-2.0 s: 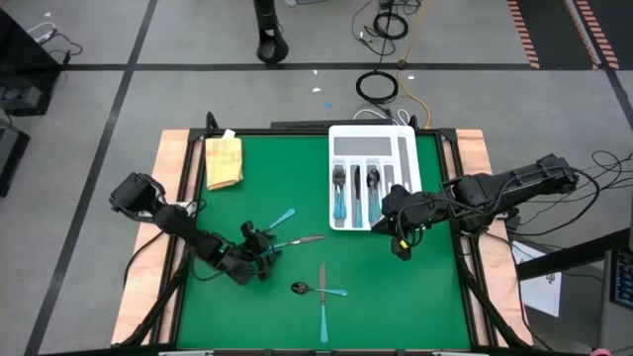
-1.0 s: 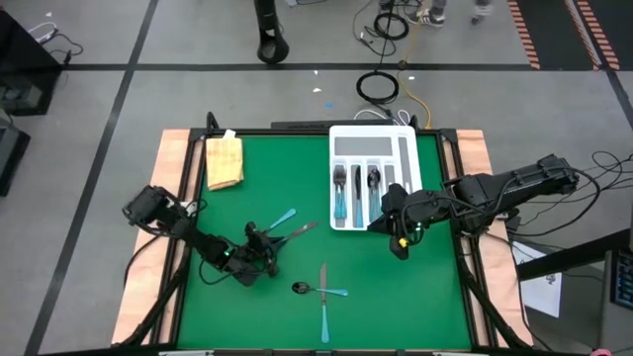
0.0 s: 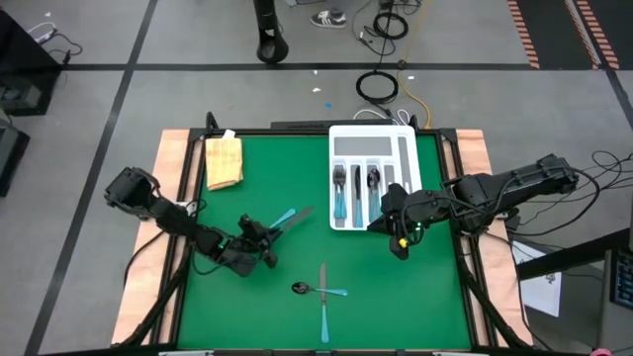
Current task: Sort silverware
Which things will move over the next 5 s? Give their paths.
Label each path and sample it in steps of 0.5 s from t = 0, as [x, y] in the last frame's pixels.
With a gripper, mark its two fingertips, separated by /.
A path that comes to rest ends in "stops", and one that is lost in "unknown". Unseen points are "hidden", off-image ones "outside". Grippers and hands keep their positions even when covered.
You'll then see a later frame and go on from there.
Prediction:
knife with teal handle: [287, 226] [310, 197] [334, 178] [347, 186] [350, 193] [354, 194] [357, 195] stops
robot's left gripper: [281, 231]/[282, 232] [306, 209]/[307, 210] [324, 179]/[325, 179] [352, 187]/[353, 186] [344, 190]/[345, 189] [354, 192]/[355, 191] [354, 195]/[357, 192] [360, 187]/[366, 188] [296, 210]/[301, 215] [255, 221]/[261, 225] [235, 220]/[241, 224]
robot's right gripper: [368, 230]/[368, 230] [387, 202]/[387, 202] [402, 192]/[402, 192] [408, 188]/[408, 188] [411, 187]/[411, 187] [411, 190]/[411, 190] [411, 191]/[411, 191] [411, 202]/[411, 202] [400, 217]/[400, 216] [321, 226]/[321, 221] [284, 222]/[283, 212]

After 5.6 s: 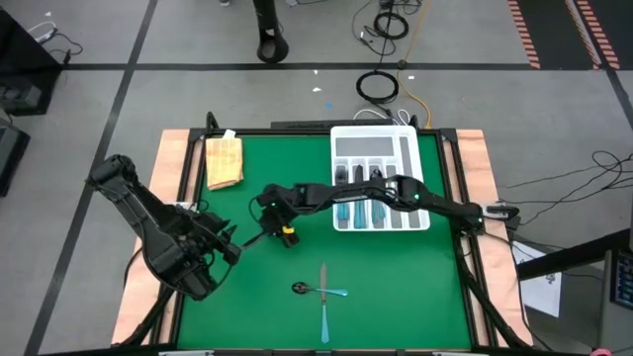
robot's left gripper: [231, 221]/[236, 225] [227, 219]/[233, 223] [227, 219]/[233, 224] [226, 220]/[232, 225] [227, 220]/[233, 224] [229, 219]/[235, 224] [233, 230]/[238, 234] [234, 229]/[240, 233] [236, 227]/[241, 231] [238, 225]/[243, 229] [241, 231]/[247, 234]
robot's right gripper: [265, 233]/[260, 225] [275, 236]/[272, 229] [276, 235]/[273, 230] [273, 234]/[273, 234] [271, 223]/[271, 222] [276, 220]/[275, 219] [289, 222]/[286, 211] [310, 200]/[306, 190] [327, 191]/[327, 181] [285, 207]/[282, 197] [277, 225]/[273, 217]

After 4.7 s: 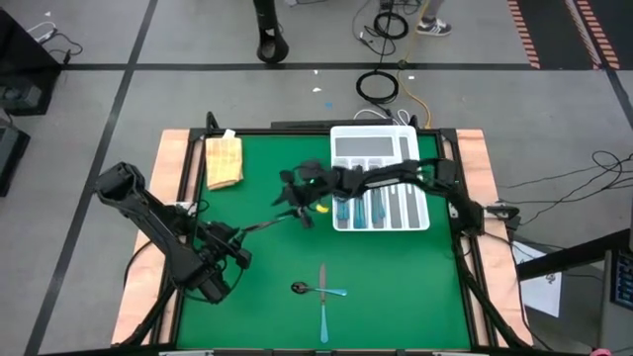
knife with teal handle: [271, 222] [271, 221] [272, 218] [271, 214] [271, 214] [271, 213] [272, 212] [281, 205] [298, 188] [320, 175] [360, 177]
robot's right gripper: [275, 215]/[271, 205] [276, 228]/[272, 219] [276, 227]/[274, 218] [273, 216]/[271, 207] [280, 220]/[280, 212] [280, 219]/[280, 215] [278, 214]/[278, 214] [275, 204]/[275, 204] [282, 180]/[282, 180] [317, 172]/[317, 172] [362, 177]/[362, 177]

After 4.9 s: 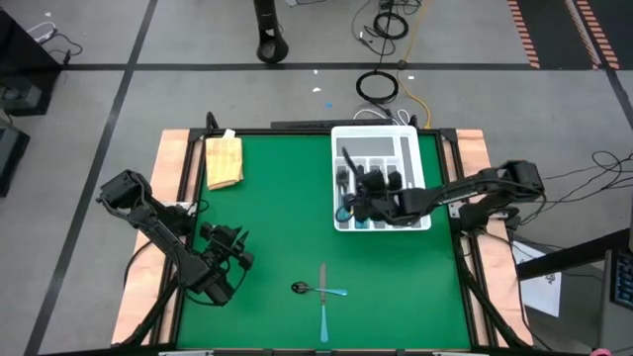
knife with teal handle: [358, 177] [369, 179] [363, 187] [361, 193] stops
spoon with teal handle: [318, 290] [318, 290] [318, 290] [318, 290] [318, 290] [318, 290] [318, 290] [319, 286] [319, 270] [339, 240] [373, 201]
robot's left gripper: [243, 227]/[248, 231] [243, 227]/[249, 231] [243, 227]/[249, 231] [243, 227]/[249, 232] [249, 235]/[254, 239] [266, 250]/[269, 257] stops
robot's right gripper: [357, 177]/[357, 177] [369, 179]/[369, 179] [365, 188]/[365, 188] [358, 191]/[361, 191] [350, 190]/[359, 188] [310, 253]/[314, 241] [306, 283]/[311, 271] [314, 285]/[319, 277] [314, 277]/[314, 277] [355, 228]/[355, 228] [371, 191]/[371, 191]

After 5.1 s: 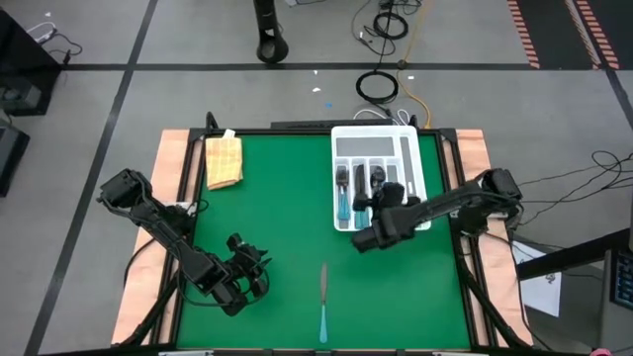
spoon with teal handle: [380, 193] [379, 187] [370, 193] [369, 208] [365, 219] [361, 230] [360, 230] [353, 224] [350, 220] [354, 217] [360, 214]
robot's left gripper: [269, 252]/[272, 259] [269, 252]/[272, 258] [283, 252]/[287, 258] [330, 217]/[330, 224] [337, 210]/[335, 214] [336, 206]/[334, 211] [336, 203]/[335, 212] [336, 202]/[335, 210] [336, 202]/[335, 210] [336, 206]/[336, 207] [340, 196]/[340, 196]
robot's right gripper: [379, 186]/[379, 186] [384, 177]/[384, 177] [363, 186]/[363, 186] [365, 206]/[365, 206] [360, 218]/[360, 218] [357, 231]/[357, 231] [357, 232]/[357, 232] [351, 225]/[351, 225] [347, 219]/[347, 219] [347, 218]/[347, 217] [365, 201]/[371, 194]

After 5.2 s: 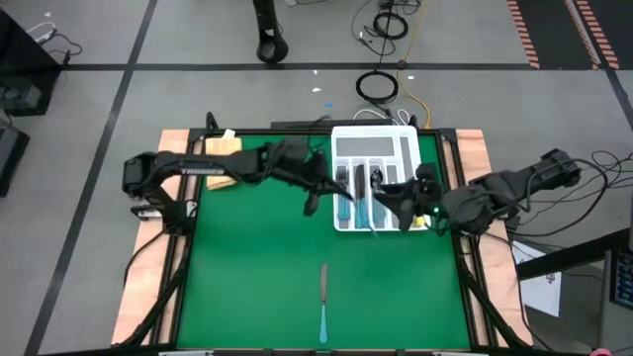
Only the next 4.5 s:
spoon with teal handle: [363, 213] [377, 195] stops
robot's left gripper: [343, 191]/[343, 191] [362, 166]/[362, 166] [365, 165]/[365, 165] [374, 171]/[374, 172] [369, 180]/[369, 180] [370, 170]/[370, 173] [375, 167]/[374, 170] [375, 166]/[375, 169] [372, 171]/[371, 178] [361, 165]/[361, 174]
robot's right gripper: [373, 195]/[379, 188] [378, 203]/[382, 195] [379, 209]/[382, 201] [373, 214]/[377, 206] [370, 217]/[375, 209] [370, 218]/[375, 209] [371, 219]/[375, 210] stops

